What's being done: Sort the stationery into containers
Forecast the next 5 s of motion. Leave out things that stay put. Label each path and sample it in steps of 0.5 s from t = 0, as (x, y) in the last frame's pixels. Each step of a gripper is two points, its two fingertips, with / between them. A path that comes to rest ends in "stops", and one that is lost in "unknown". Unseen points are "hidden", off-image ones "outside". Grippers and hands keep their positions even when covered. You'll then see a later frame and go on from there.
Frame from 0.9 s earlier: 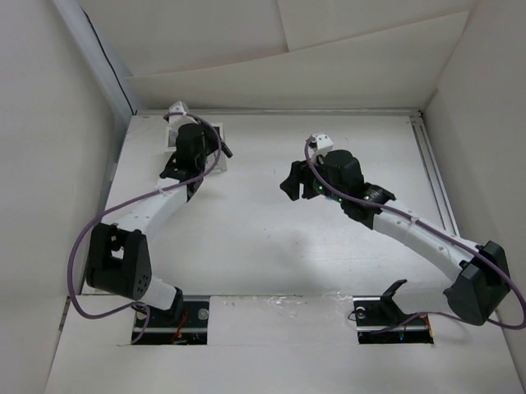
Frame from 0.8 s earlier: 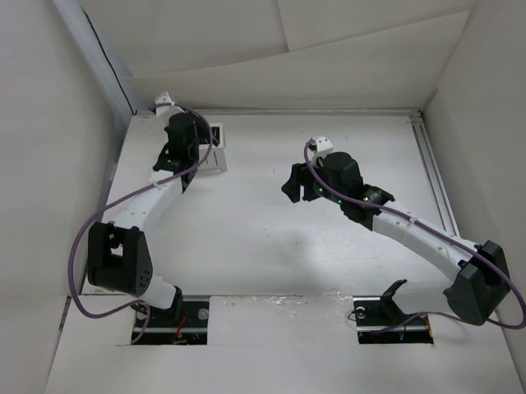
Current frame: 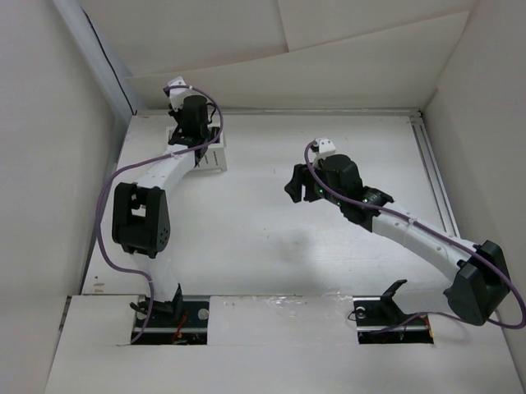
black highlighter with blue cap: hidden (330, 186) (330, 186) (330, 186) (330, 186) (330, 186) (330, 185) (328, 183) (324, 183) (319, 186) (305, 177)
robot's left gripper: (184, 115)/(189, 113) (195, 117)/(199, 115) (193, 124)/(204, 120) (220, 117)/(230, 113) (265, 155)/(275, 153) (268, 158)/(279, 157) (268, 159)/(278, 159) (259, 157)/(270, 156) (258, 159)/(270, 158) (258, 171)/(272, 170) (258, 177)/(270, 175)
robot's right gripper: (285, 187)/(302, 182) (292, 181)/(310, 178) (301, 177)/(321, 176) (316, 182)/(338, 185) (326, 189)/(344, 195) (323, 189)/(338, 194) (322, 185)/(335, 189) (323, 184)/(334, 188) (322, 189)/(331, 192) (317, 191)/(324, 193) (302, 189)/(308, 189)

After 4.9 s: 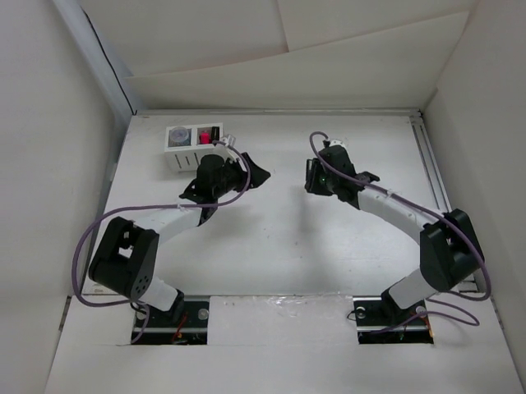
black highlighter with blue cap: (309, 175) (283, 188) (277, 193) (270, 192) (246, 174) (217, 143) (198, 118) hidden hidden (205, 133) (205, 133)
robot's left gripper: (257, 176)/(269, 174) (263, 183)/(274, 180) (271, 183)/(277, 182) (272, 179)/(275, 178) (255, 164)/(258, 163) (201, 125)/(204, 123) (183, 104)/(187, 102) (193, 112)/(197, 110) (194, 117)/(201, 113) (182, 109)/(211, 94) (181, 156)/(209, 144)
robot's right gripper: (306, 187)/(312, 187) (284, 201)/(290, 201) (276, 207)/(282, 206) (272, 206)/(282, 205) (275, 191)/(292, 187) (294, 192)/(311, 190) (294, 193)/(311, 191) (294, 192)/(311, 190) (294, 192)/(310, 190) (299, 191)/(308, 190) (302, 187)/(325, 185)

